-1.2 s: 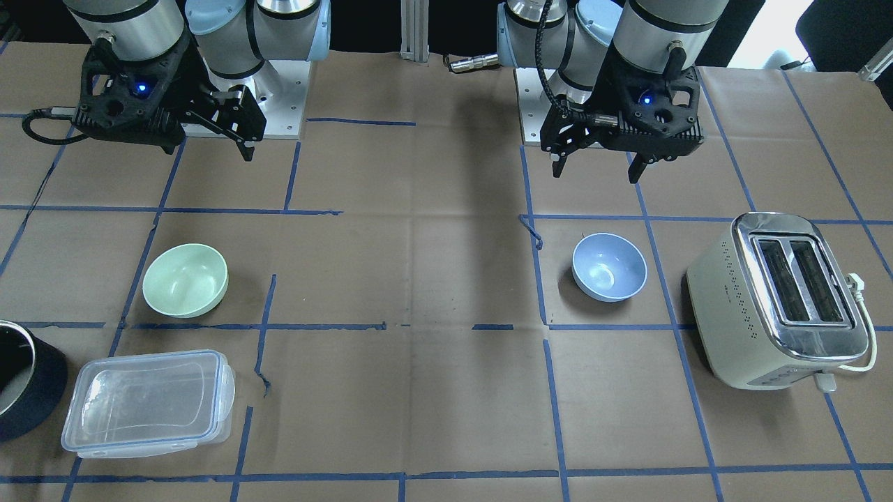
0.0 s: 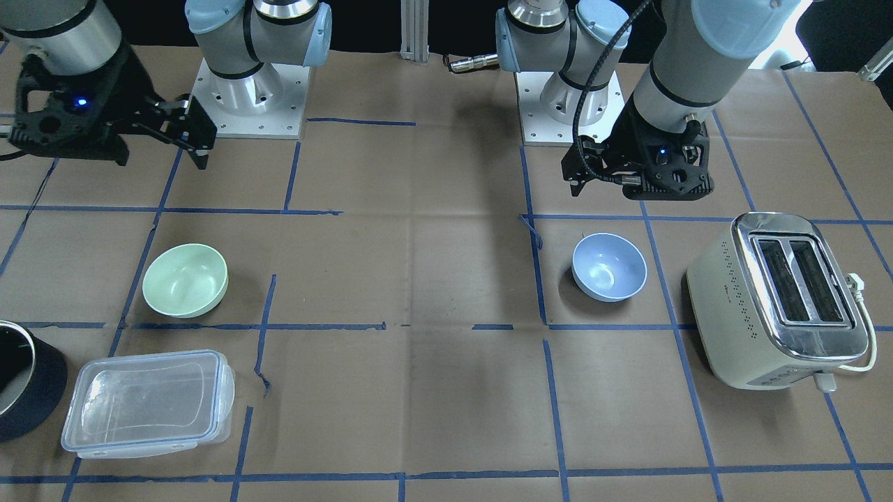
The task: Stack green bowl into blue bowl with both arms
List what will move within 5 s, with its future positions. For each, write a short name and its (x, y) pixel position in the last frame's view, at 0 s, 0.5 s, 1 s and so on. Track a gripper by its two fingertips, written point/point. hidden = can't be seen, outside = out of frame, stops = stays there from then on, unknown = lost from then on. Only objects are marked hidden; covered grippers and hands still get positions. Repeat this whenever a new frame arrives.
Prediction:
green bowl: (186, 280) (186, 280) (186, 280) (186, 280) (186, 280) (177, 276) (158, 265) (139, 255) (152, 253) (183, 256) (279, 275)
blue bowl: (610, 266) (610, 266) (610, 266) (594, 276) (565, 293) (527, 304) (478, 308) (430, 311) (412, 312) stops
robot's left gripper: (636, 192)/(575, 192) (614, 252)/(565, 255) (587, 272)/(547, 274) (577, 277)/(563, 278) (556, 288)/(553, 288) (463, 304)/(460, 304) (392, 302)/(389, 301) (392, 304)/(372, 301) (421, 288)/(365, 279) (533, 220)/(467, 209) (600, 191)/(535, 186)
robot's right gripper: (201, 164)/(128, 161) (89, 176)/(21, 176) (109, 225)/(50, 221) (155, 267)/(102, 263) (177, 276)/(127, 272) (173, 270)/(143, 267) (151, 270)/(148, 270) (113, 257)/(110, 257) (81, 239)/(77, 239) (132, 248)/(128, 247) (266, 267)/(262, 267)

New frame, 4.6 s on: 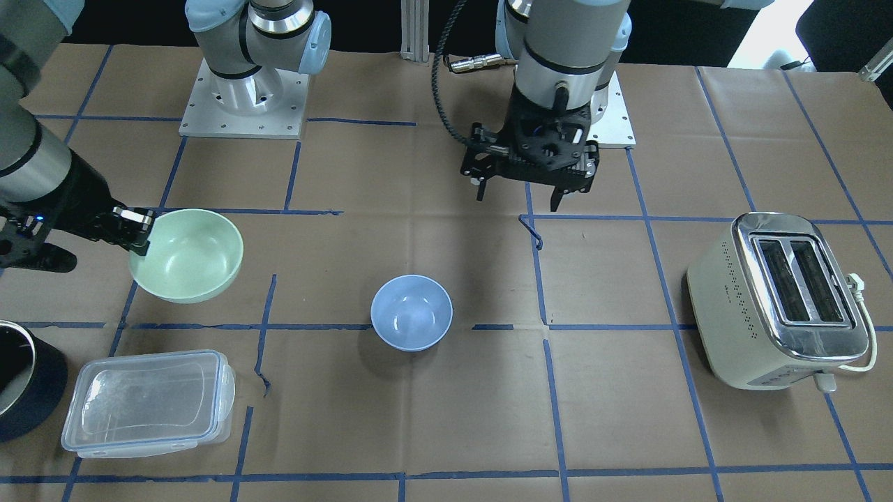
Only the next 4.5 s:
green bowl: (187, 257) (292, 278) (398, 299) (411, 304) stops
robot's left gripper: (546, 211)/(480, 201) (602, 192)/(537, 187) (605, 195)/(539, 187) (607, 191)/(542, 184) stops
robot's right gripper: (146, 250)/(143, 249) (283, 270)/(280, 269) (367, 285)/(364, 284) (378, 293)/(376, 292) (378, 295)/(373, 294) (389, 293)/(342, 279) (337, 221)/(274, 206) (252, 171)/(182, 160) (249, 162)/(180, 150) (253, 165)/(185, 152)

